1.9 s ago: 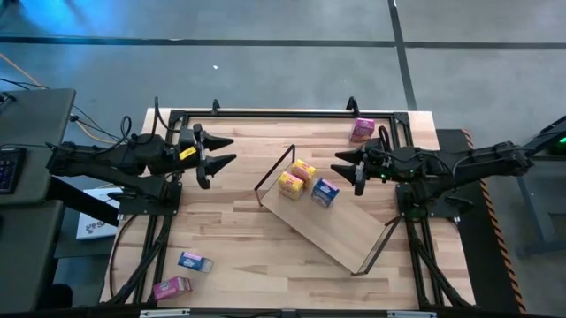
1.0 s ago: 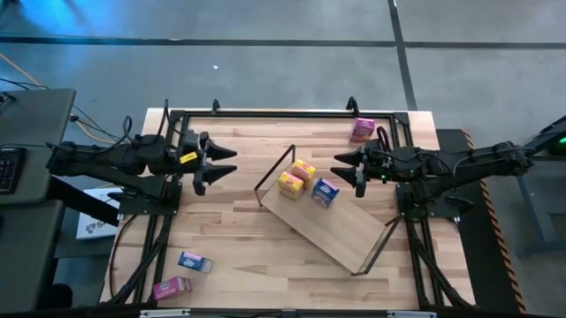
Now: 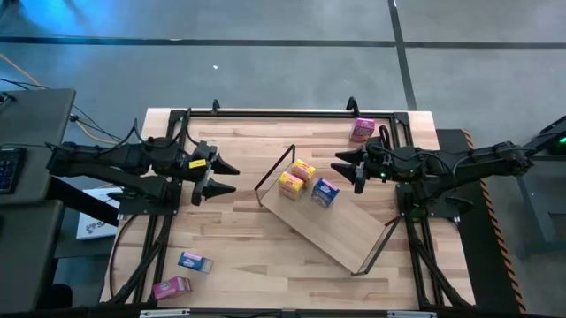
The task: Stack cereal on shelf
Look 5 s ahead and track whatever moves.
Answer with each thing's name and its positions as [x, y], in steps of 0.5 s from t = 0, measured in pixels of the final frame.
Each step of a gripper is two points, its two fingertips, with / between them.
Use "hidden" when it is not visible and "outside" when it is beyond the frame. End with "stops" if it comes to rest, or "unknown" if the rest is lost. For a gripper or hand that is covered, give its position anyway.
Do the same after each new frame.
blue cereal box: [195, 262] [195, 262] [195, 262] [195, 262] [195, 262] [197, 263] [200, 265] [211, 262] [250, 244] [288, 225] [311, 213]
robot's left gripper: [240, 173]/[236, 189] [241, 200]/[234, 218] [215, 245]/[204, 265] [199, 248]/[193, 269] [200, 251]/[193, 271] [198, 250]/[192, 270] [197, 258]/[194, 269] [219, 250]/[215, 259] [287, 210]/[284, 219] [305, 214]/[302, 222] [309, 215]/[305, 222]
robot's right gripper: [331, 165]/[335, 156] [331, 165]/[335, 156] [331, 170]/[335, 160] [333, 173]/[337, 164] [334, 175]/[338, 165] [334, 174]/[338, 165] [334, 174]/[338, 165] [331, 170]/[335, 161] [332, 158]/[334, 149] [345, 144]/[345, 134] [345, 144]/[344, 134]

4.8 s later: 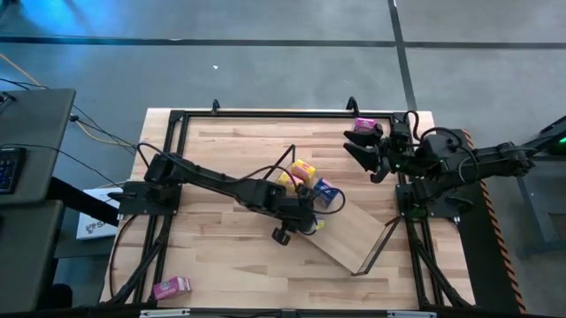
robot's left gripper: [309, 215]/[305, 222] [310, 213]/[304, 223] [313, 206]/[306, 219] [314, 193]/[307, 207] [270, 150]/[272, 166] [236, 146]/[234, 159] [234, 140]/[234, 152] [234, 138]/[233, 150] [233, 138]/[234, 150] [233, 135]/[234, 147] [232, 133]/[233, 145]
robot's right gripper: [345, 144]/[344, 134] [345, 144]/[344, 134] [345, 144]/[344, 134] [344, 144]/[344, 134] [344, 134]/[348, 125] [336, 138]/[340, 129] [346, 113]/[356, 110] [356, 123]/[365, 115] [357, 129]/[368, 119] [360, 133]/[367, 120] [360, 136]/[365, 125]

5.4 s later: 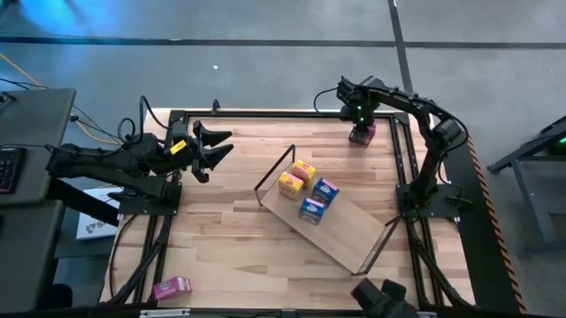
pink cereal box: [363, 133] [368, 152] [371, 195] [362, 207] [352, 216] [351, 213] [344, 212] stops
robot's right gripper: [362, 137]/[364, 131] [366, 151]/[369, 148] [370, 192]/[373, 189] [362, 209]/[366, 205] [350, 216]/[355, 211] [348, 213]/[354, 208] [343, 217]/[352, 208] [348, 218]/[356, 207] [347, 188]/[354, 177] [326, 183]/[328, 179] [323, 167]/[323, 167]

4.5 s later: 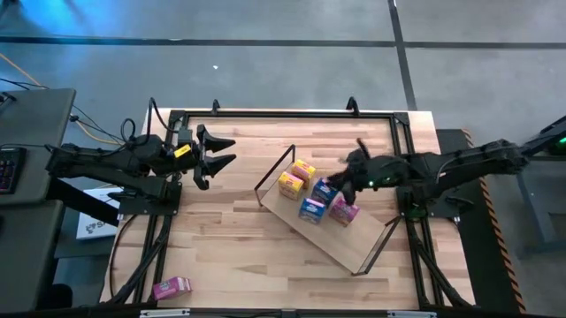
robot's left gripper: [236, 142]/[236, 155] [236, 142]/[236, 154] [236, 142]/[236, 154] [225, 212]/[221, 225] [183, 283]/[181, 297] [171, 282]/[170, 297] [170, 281]/[169, 297] [175, 277]/[173, 297] [172, 278]/[172, 299] [172, 276]/[173, 297] [172, 273]/[173, 294]
robot's right gripper: [326, 183]/[328, 179] [323, 167]/[323, 167] [324, 166]/[324, 166] [324, 159]/[324, 159] [323, 161]/[323, 161] [322, 163]/[322, 163] stops

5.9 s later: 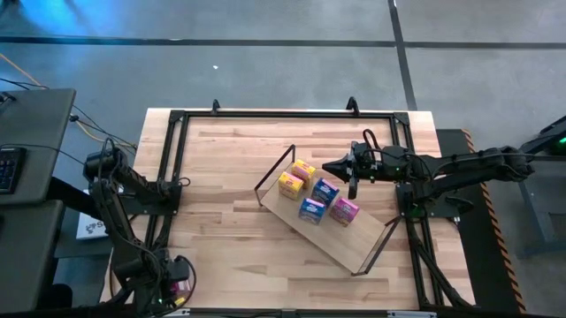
pink cereal box: [172, 289] [186, 271] [227, 247] [287, 217] [313, 231] [329, 240] [328, 238] [331, 231] stops
robot's left gripper: [171, 280]/[172, 297] [174, 272]/[174, 283] [217, 232]/[216, 241] [277, 209]/[274, 221] [318, 226]/[316, 238] [322, 233]/[319, 243] [322, 230]/[319, 241] [322, 224]/[321, 235] stops
robot's right gripper: [322, 167]/[322, 167] [322, 166]/[322, 166] [328, 156]/[328, 156] [332, 148]/[332, 148] [333, 147]/[333, 147] [333, 144]/[333, 144] [341, 149]/[341, 149] [357, 214]/[357, 214] [342, 244]/[342, 244] [339, 235]/[339, 235] [339, 234]/[339, 234]

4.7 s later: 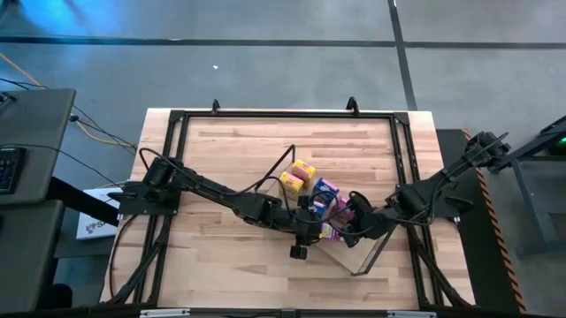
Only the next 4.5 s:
pink cereal box: [333, 232] [332, 231] [331, 237] [331, 237] [330, 237] [326, 237] [316, 236] stops
robot's left gripper: [324, 226]/[322, 236] [323, 224]/[321, 235] [322, 231]/[320, 241] [321, 229]/[319, 241] [323, 230]/[320, 246] [323, 228]/[320, 245] [313, 216]/[310, 237] [288, 205]/[287, 222] stops
robot's right gripper: [339, 235]/[339, 235] [339, 235]/[339, 235] [337, 237]/[337, 237] [336, 238]/[336, 238] [336, 238]/[336, 238] [336, 239]/[336, 239] [328, 244]/[328, 244] [324, 253]/[326, 237] [321, 247]/[325, 229] [324, 247]/[327, 229]

